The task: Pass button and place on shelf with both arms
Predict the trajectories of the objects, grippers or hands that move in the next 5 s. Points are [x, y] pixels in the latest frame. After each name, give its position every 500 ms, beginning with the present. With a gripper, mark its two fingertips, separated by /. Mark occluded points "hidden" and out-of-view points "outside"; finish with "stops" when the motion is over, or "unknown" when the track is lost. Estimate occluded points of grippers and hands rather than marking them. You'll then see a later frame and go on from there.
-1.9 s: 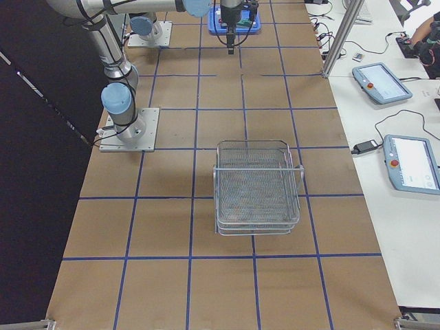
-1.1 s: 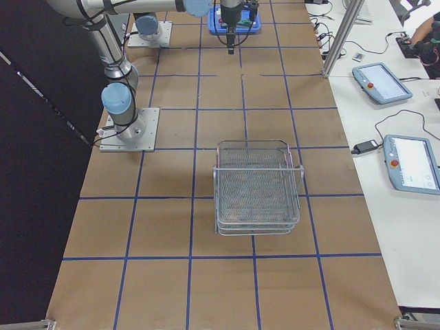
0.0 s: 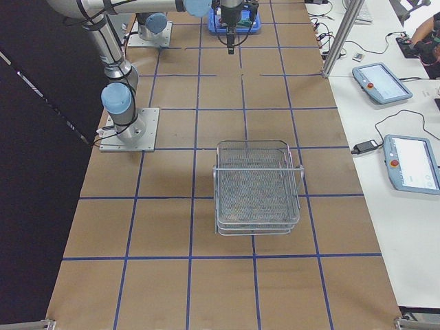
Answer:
left gripper: [226, 19]/[226, 15] [226, 23]/[226, 20] [226, 26]/[226, 23] [225, 19]/[225, 17] [223, 14]/[223, 11] [222, 16]/[222, 13] [221, 18]/[221, 15] [221, 20]/[222, 18] [225, 23]/[226, 22] [228, 26]/[230, 25] [227, 26]/[231, 25]
right gripper: [231, 54]/[231, 50] [231, 54]/[231, 50] [231, 54]/[231, 50] [231, 54]/[231, 50] [231, 55]/[231, 51] [234, 60]/[234, 56] [237, 65]/[237, 61] [237, 68]/[237, 63] [233, 65]/[233, 59] [229, 62]/[229, 55] [228, 53]/[228, 45]

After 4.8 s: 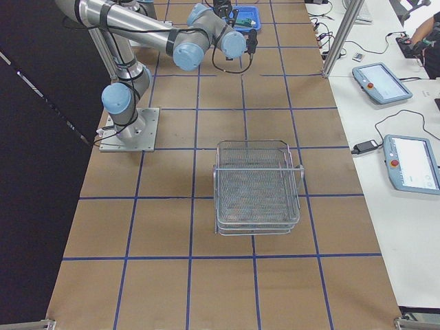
red-capped push button: hidden hidden hidden hidden hidden hidden [237, 52] [243, 93] [248, 137] [247, 153] [242, 157]
right gripper: [228, 57]/[228, 49] [229, 46]/[229, 37] [229, 39]/[229, 30] [229, 34]/[229, 28] [231, 36]/[231, 31] [236, 47]/[235, 42] [240, 58]/[240, 54] [245, 96]/[245, 93] [251, 137]/[251, 134] [252, 153]/[252, 148] [252, 158]/[252, 152]

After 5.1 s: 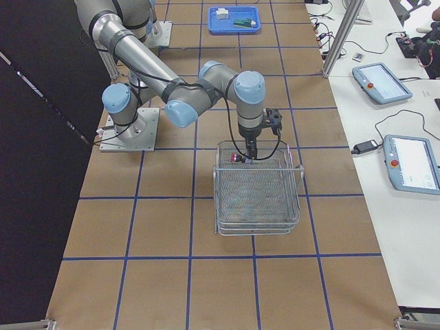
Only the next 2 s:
right gripper: [252, 159]/[252, 153] [254, 122]/[254, 116] [251, 94]/[251, 89] [245, 73]/[245, 69] [239, 55]/[239, 51]

